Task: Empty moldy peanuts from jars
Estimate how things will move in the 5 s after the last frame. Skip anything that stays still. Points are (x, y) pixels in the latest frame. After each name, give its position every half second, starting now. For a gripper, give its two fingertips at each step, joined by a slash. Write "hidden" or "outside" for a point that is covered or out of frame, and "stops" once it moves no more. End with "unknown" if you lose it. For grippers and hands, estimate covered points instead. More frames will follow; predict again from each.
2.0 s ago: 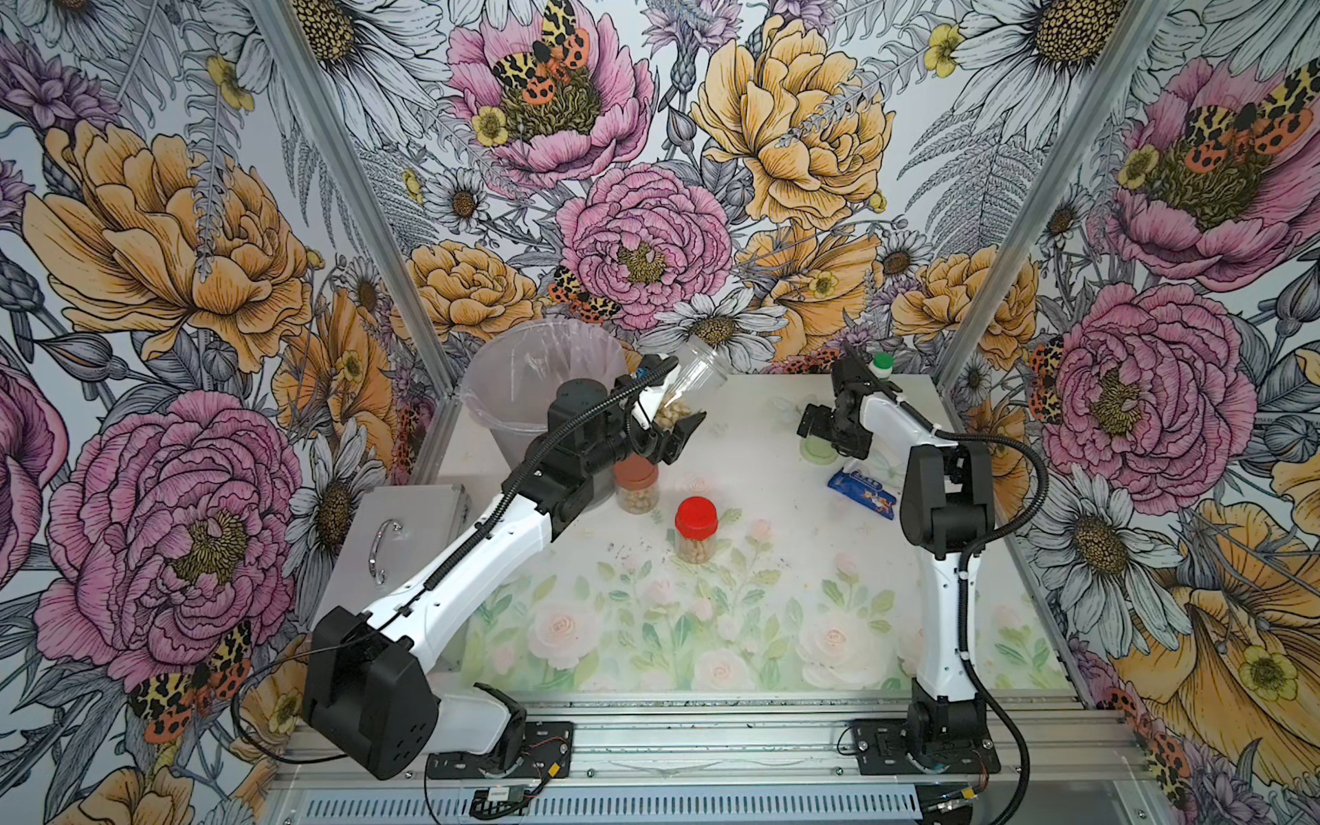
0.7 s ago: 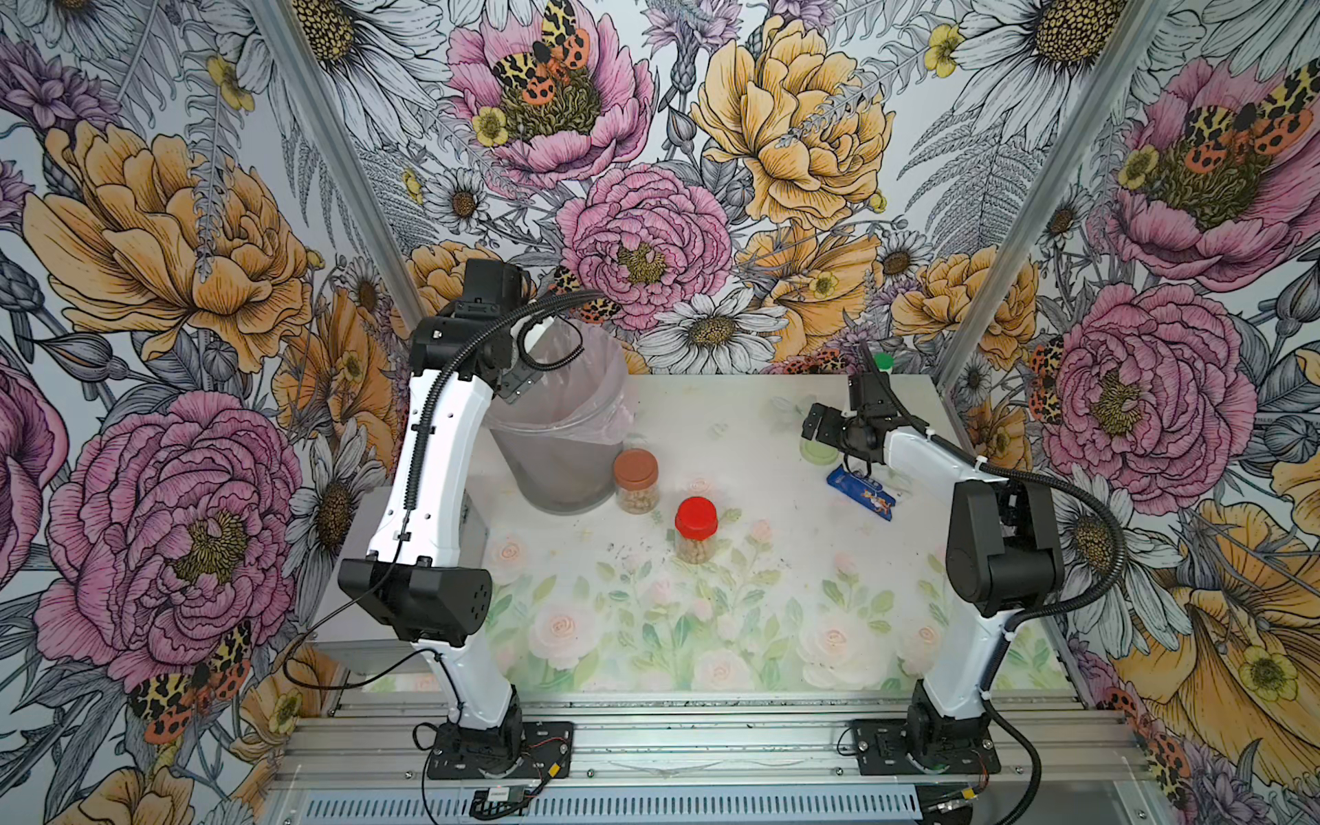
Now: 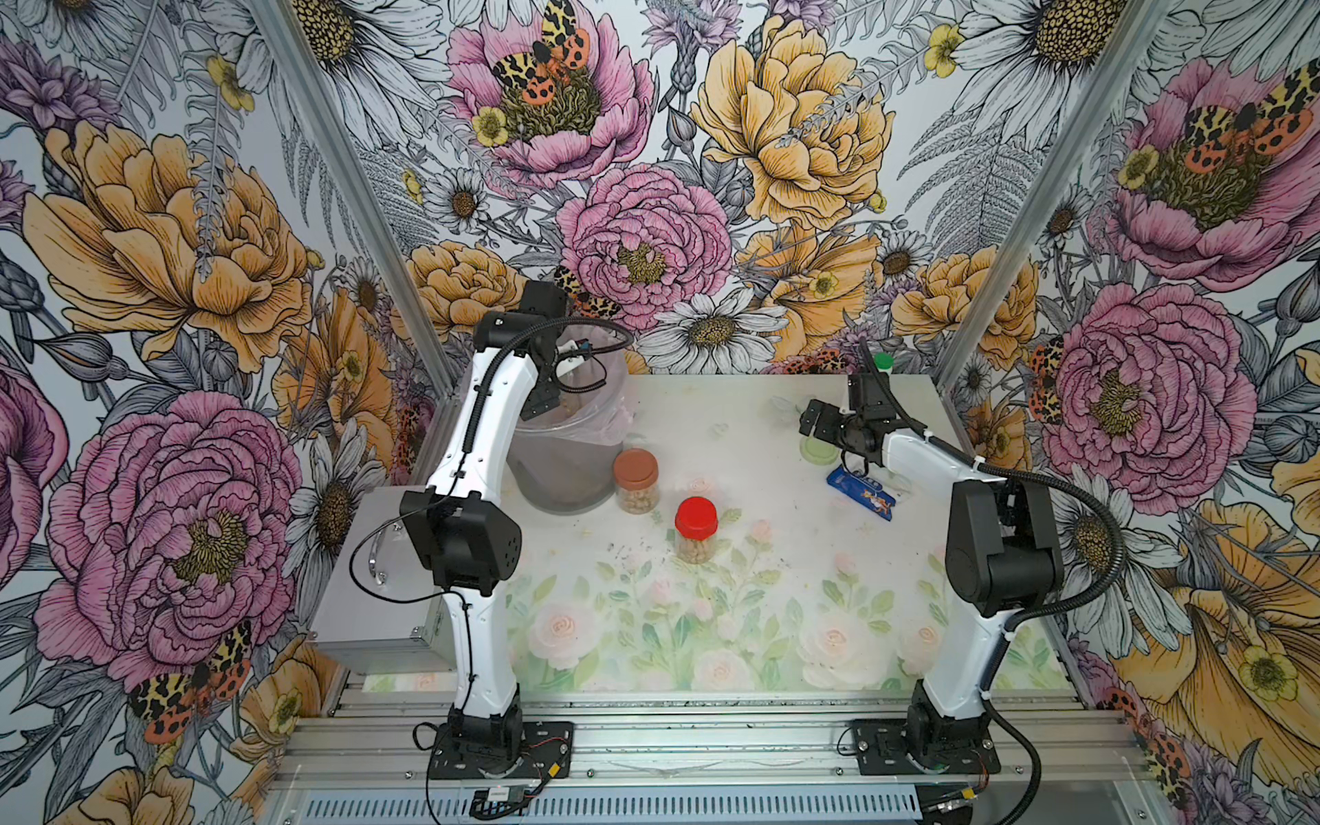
clear glass jar without lid: (553, 388) (559, 375) (551, 365) (557, 337) (637, 339) (716, 356) (749, 368) (759, 375) (767, 379) stops
robot's left gripper: (507, 368)/(529, 408) (506, 356)/(529, 397) (490, 352)/(518, 393) (504, 330)/(545, 366) (604, 334)/(638, 367) (703, 377)/(735, 408) (731, 378)/(762, 408) (742, 380)/(773, 410) (754, 385)/(784, 416) (759, 388)/(788, 420) (764, 391)/(793, 421)
robot's right gripper: (802, 417)/(844, 433) (802, 417)/(844, 433) (798, 415)/(839, 431) (791, 416)/(830, 431) (781, 390)/(814, 398) (788, 395)/(808, 404) (789, 392)/(804, 398) (778, 383)/(791, 389) (770, 365)/(783, 372) stops

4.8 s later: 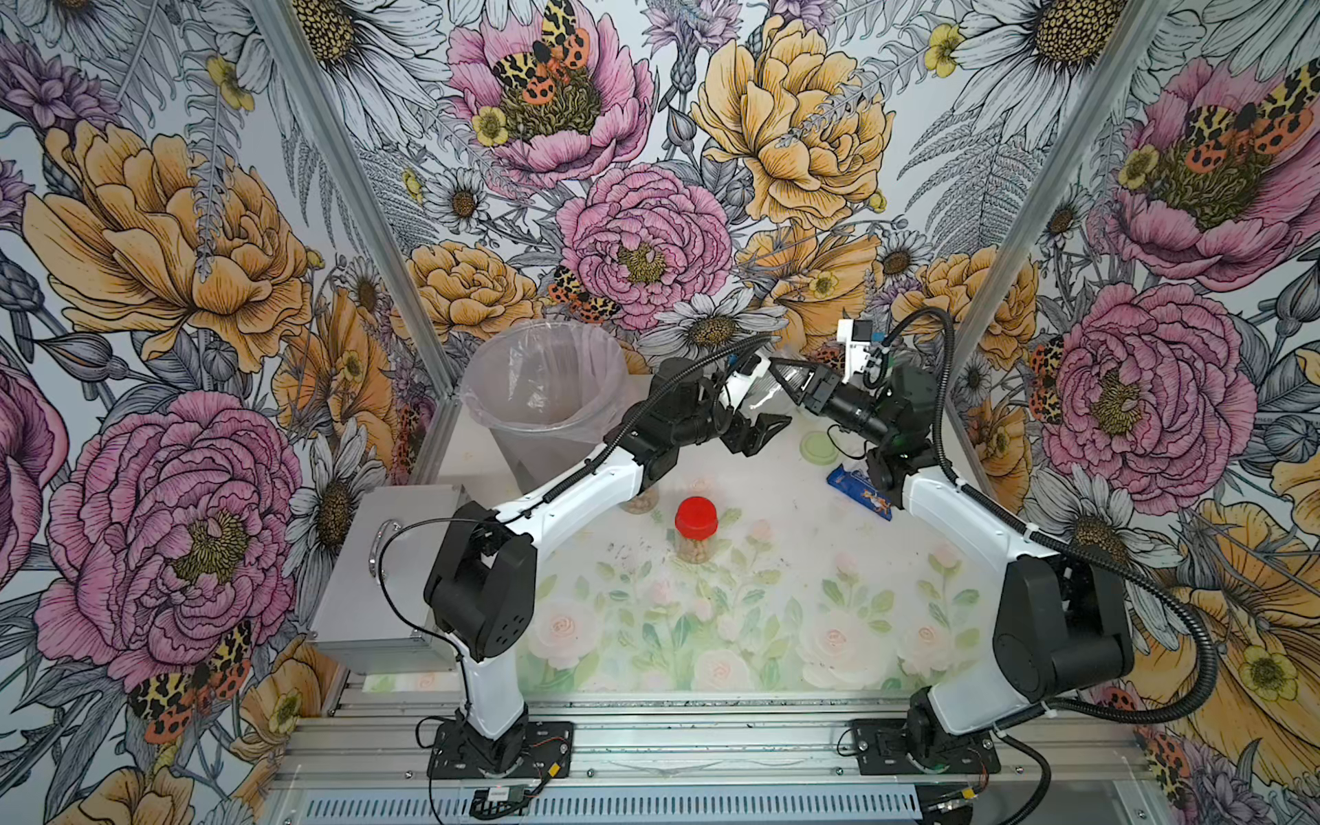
clear glass jar without lid: (771, 382) (776, 386) (780, 390) (785, 402) (787, 421) (781, 425) stops
robot's left gripper: (761, 389)/(790, 420) (772, 393)/(798, 423) (773, 394)/(801, 431) (764, 404)/(792, 441) (700, 422)/(737, 458) (666, 425)/(710, 460) (655, 414)/(703, 447) (646, 408)/(695, 440) (641, 400)/(690, 431) (621, 406)/(671, 429) (604, 436)/(655, 449)
robot's right gripper: (768, 361)/(778, 367) (768, 362)/(793, 363) (770, 363)/(800, 365) (776, 370)/(810, 372) (775, 394)/(811, 393) (766, 408)/(802, 405) (757, 400)/(792, 394) (753, 400)/(794, 391) (758, 401)/(802, 392) (752, 389)/(798, 377) (684, 435)/(718, 418)

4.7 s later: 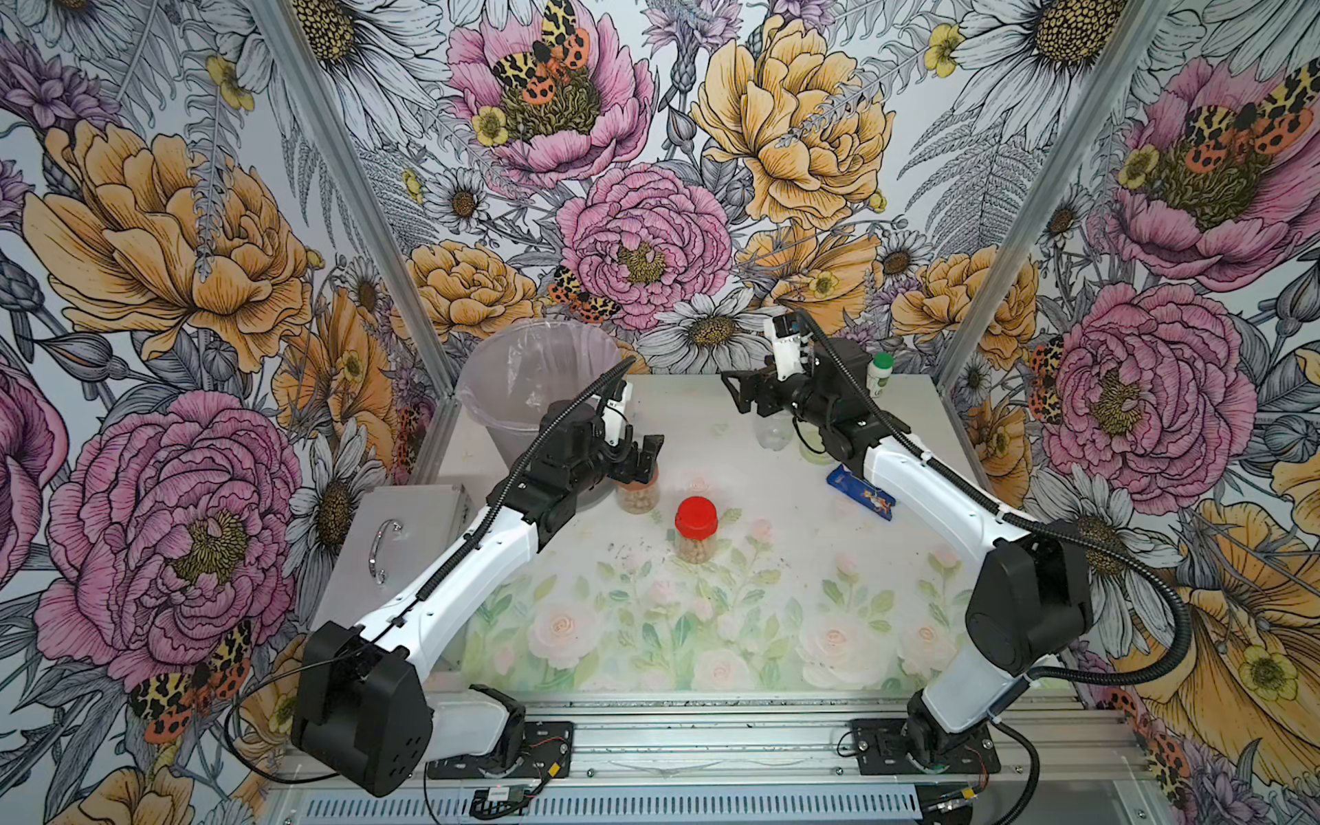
peanut jar with brown lid: (635, 481) (635, 481) (635, 481) (635, 481) (635, 481) (635, 481) (635, 481) (646, 478) (671, 449) (728, 412) (740, 409)
robot's left gripper: (611, 423)/(661, 440) (593, 439)/(643, 448) (591, 442)/(640, 450) (584, 437)/(635, 448) (574, 435)/(627, 448) (570, 433)/(624, 444) (571, 436)/(625, 448) (582, 439)/(635, 455) (590, 427)/(643, 441) (665, 430)/(706, 462) (700, 422)/(735, 460)
robot's right gripper: (722, 375)/(763, 362) (679, 460)/(711, 441) (647, 479)/(675, 452) (632, 486)/(660, 456) (623, 494)/(652, 464) (619, 494)/(646, 466) (618, 490)/(644, 463) (632, 491)/(659, 465) (657, 460)/(686, 437) (707, 413)/(742, 399) (721, 425)/(753, 416)

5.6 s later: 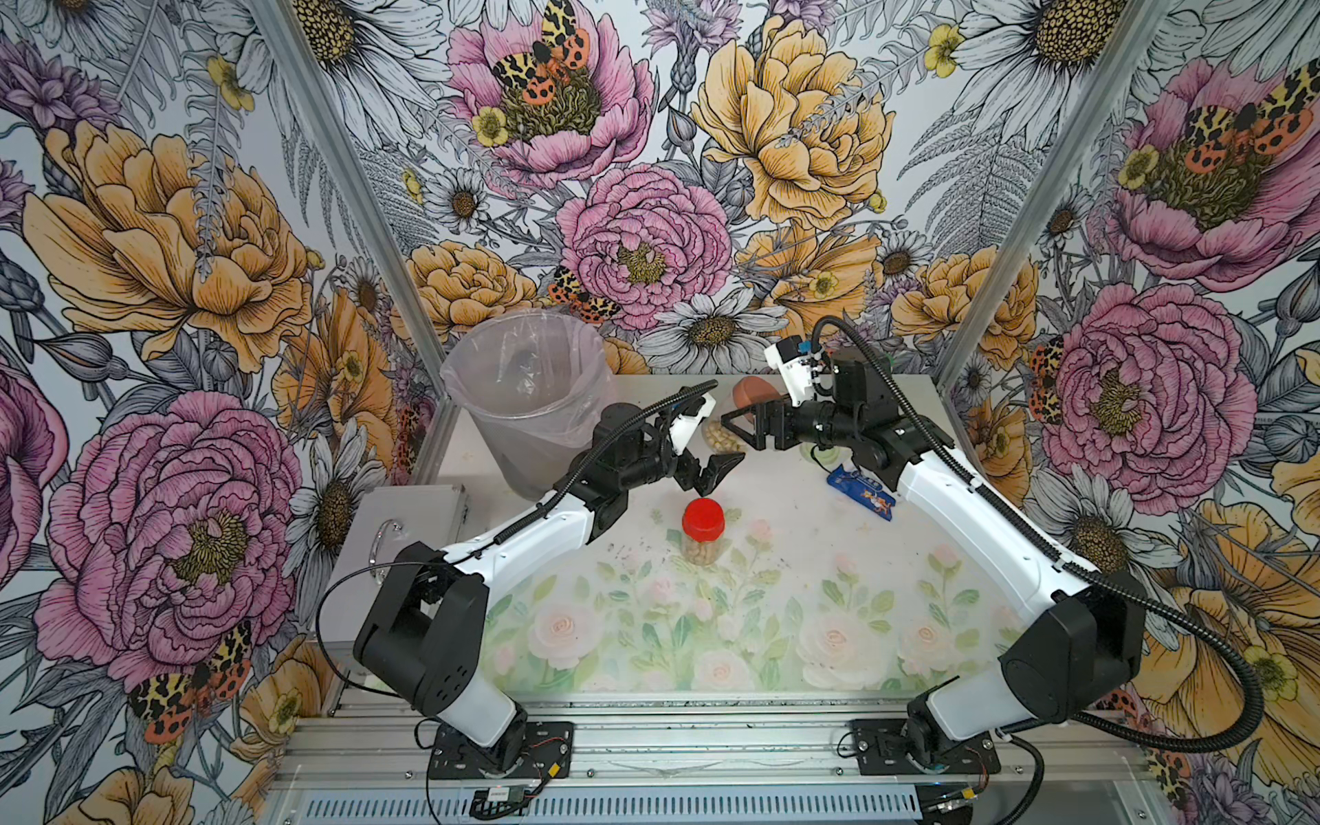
peanut jar with brown lid: (740, 417) (733, 420) (730, 423) (730, 423) (728, 425) (724, 428) (721, 429) (706, 424) (712, 436) (731, 455) (728, 452)
robot's left gripper: (708, 417)/(742, 455) (713, 417)/(746, 456) (717, 417)/(750, 457) (722, 420)/(752, 457) (719, 420)/(749, 457) (711, 422)/(742, 460) (708, 422)/(740, 460) (694, 420)/(728, 456) (680, 421)/(716, 455) (708, 439)/(741, 482) (704, 434)/(736, 476)
robot's right gripper: (723, 419)/(752, 411) (718, 425)/(747, 415) (713, 428)/(742, 418) (714, 428)/(742, 417) (713, 428)/(741, 417) (709, 431)/(736, 419) (707, 432)/(733, 420) (712, 434)/(739, 420) (736, 420)/(763, 414) (751, 398)/(774, 414) (747, 414)/(774, 438)

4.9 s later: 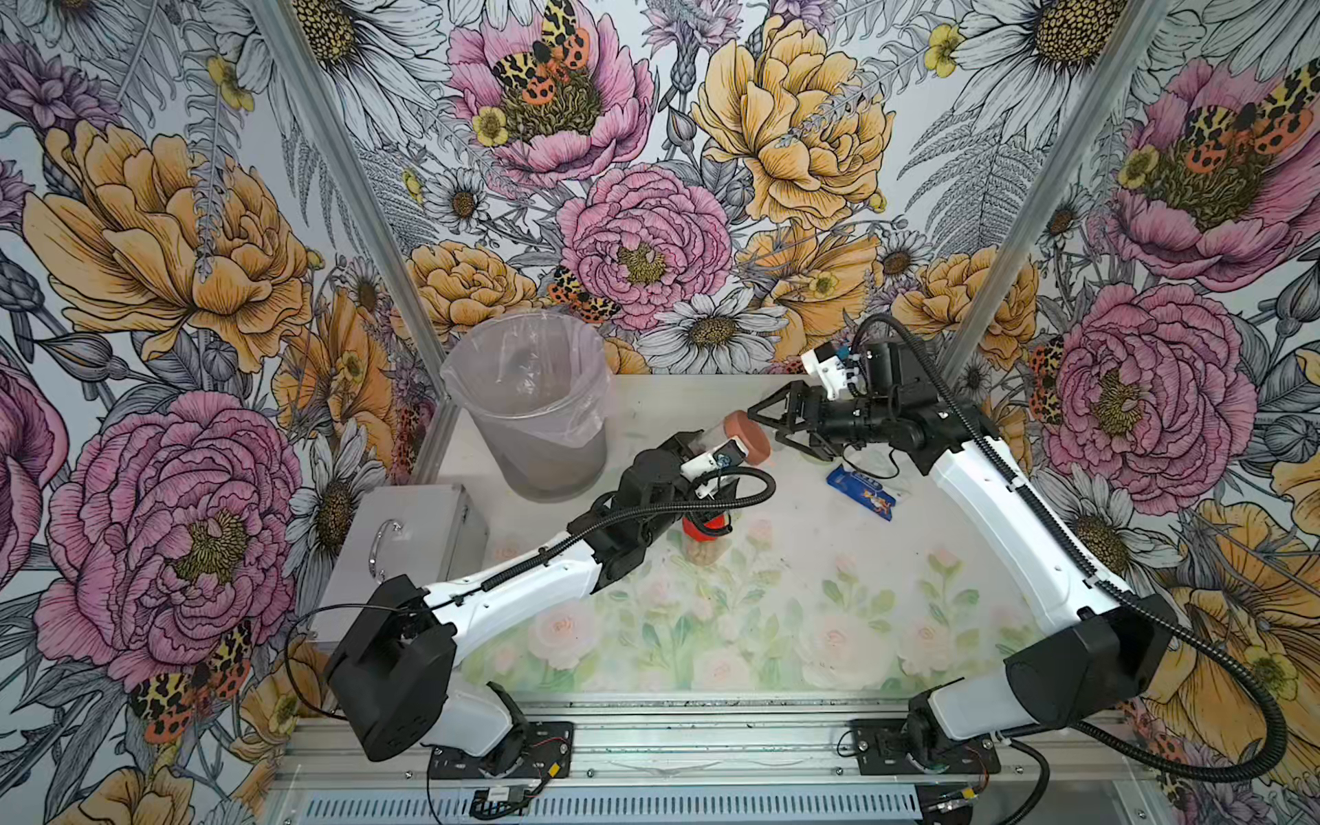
peanut jar with brown lid: (728, 452) (729, 454) (730, 455) (730, 456) (723, 466) (720, 476) (722, 476) (720, 472) (710, 451) stops
robot's left gripper: (703, 434)/(735, 476) (706, 436)/(737, 478) (706, 434)/(737, 477) (706, 434)/(738, 476) (704, 445)/(733, 489) (712, 464)/(734, 509) (714, 464)/(735, 510) (715, 460)/(736, 506) (703, 437)/(728, 482) (688, 422)/(721, 466) (686, 424)/(723, 466)
robot's right gripper: (749, 414)/(776, 436) (742, 412)/(771, 435) (736, 419)/(767, 439) (732, 424)/(760, 438) (727, 436)/(748, 433) (736, 467)/(745, 444) (739, 470)/(747, 443) (740, 466)/(748, 437) (742, 473)/(751, 441) (758, 419)/(783, 407) (737, 381)/(770, 397)

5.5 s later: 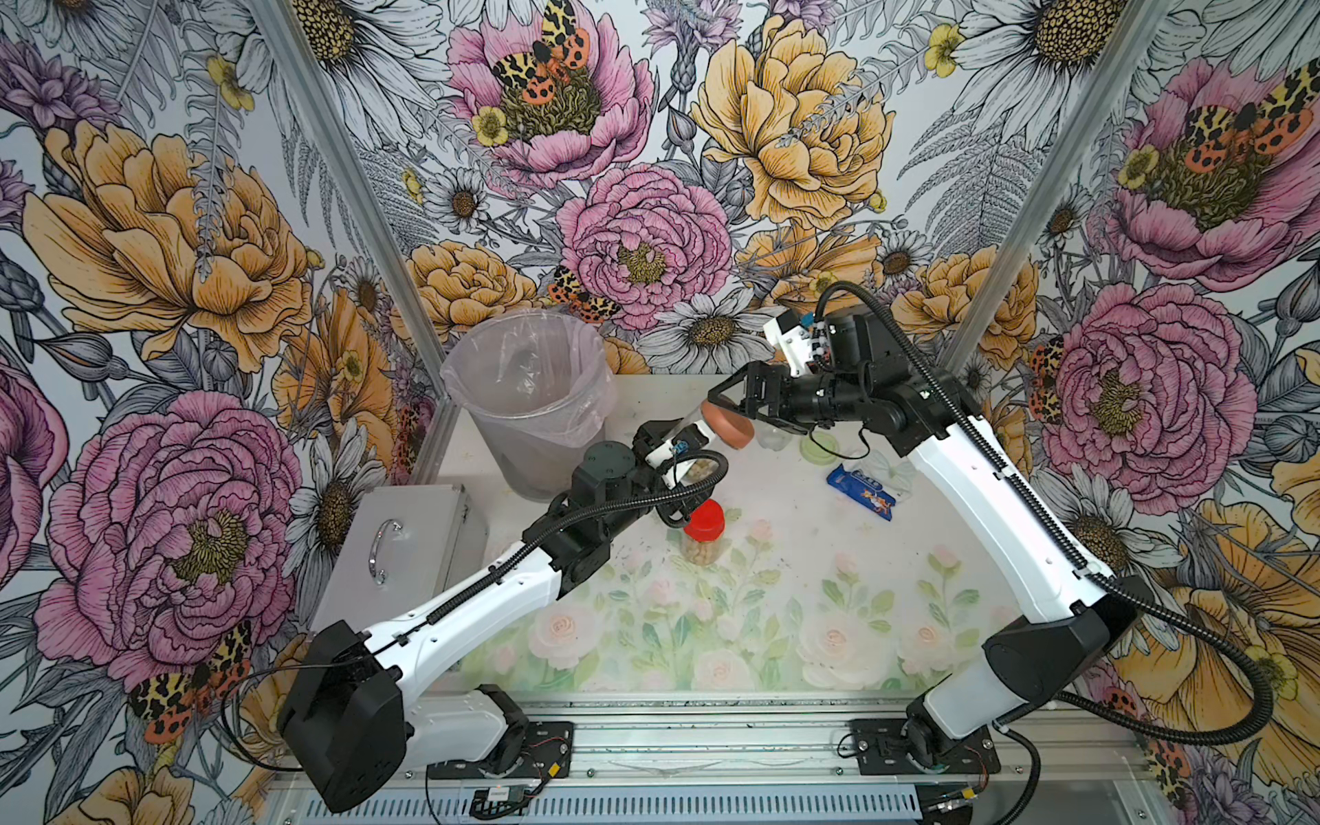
peanut jar with brown lid: (707, 448) (707, 448) (707, 452) (704, 465) (703, 474) (703, 474) (705, 461) (701, 450) stops
robot's left gripper: (685, 422)/(721, 466) (685, 422)/(721, 466) (685, 424)/(721, 467) (696, 451)/(721, 496) (700, 468)/(720, 513) (701, 467)/(720, 512) (701, 448)/(722, 494) (693, 437)/(718, 482) (690, 428)/(723, 473) stops
robot's right gripper: (712, 395)/(749, 409) (707, 402)/(746, 415) (706, 414)/(739, 420) (709, 457)/(725, 428) (718, 479)/(723, 443) (719, 479)/(724, 441) (721, 487)/(726, 446) (744, 478)/(757, 441) (725, 402)/(763, 403) (708, 399)/(749, 406) (705, 401)/(746, 408)

